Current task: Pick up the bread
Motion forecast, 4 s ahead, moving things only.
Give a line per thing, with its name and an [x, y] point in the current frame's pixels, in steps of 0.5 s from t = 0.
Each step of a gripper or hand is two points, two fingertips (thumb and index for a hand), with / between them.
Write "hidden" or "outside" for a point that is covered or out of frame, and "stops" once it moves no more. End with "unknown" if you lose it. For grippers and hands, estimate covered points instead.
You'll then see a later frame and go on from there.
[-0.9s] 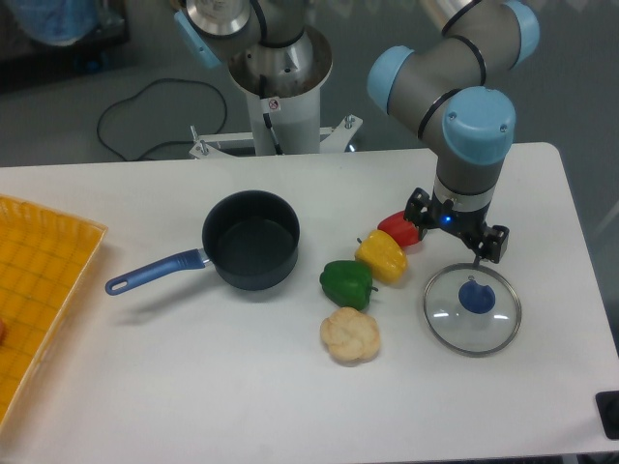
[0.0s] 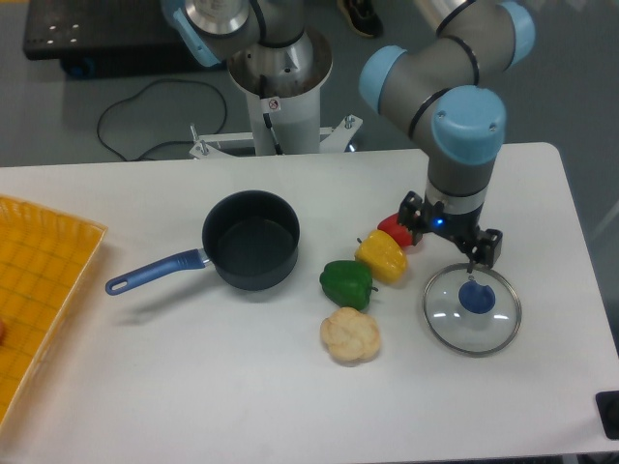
round flat bread: [350, 335] [350, 335] [350, 335] [350, 335] [350, 336] [351, 338] [352, 341] [356, 334] [361, 323]
dark saucepan with blue handle: [235, 245] [235, 245] [233, 244] [224, 240] [220, 236] [214, 222] [211, 217] [213, 221] [217, 224]
human hand: outside outside [162, 319]/[151, 296] [195, 325]/[194, 328] [206, 314]/[206, 332] [195, 310]/[191, 333] [186, 314]/[181, 337] [185, 317]/[179, 340] [185, 319]/[179, 342]
gripper: [475, 264]/[424, 239] [441, 300]/[385, 289] [423, 326]/[369, 320] [395, 338]/[347, 330] [386, 343]/[344, 335] [384, 345]/[346, 336] [373, 344]/[357, 341] [370, 343]/[364, 341] [377, 321]/[372, 320]

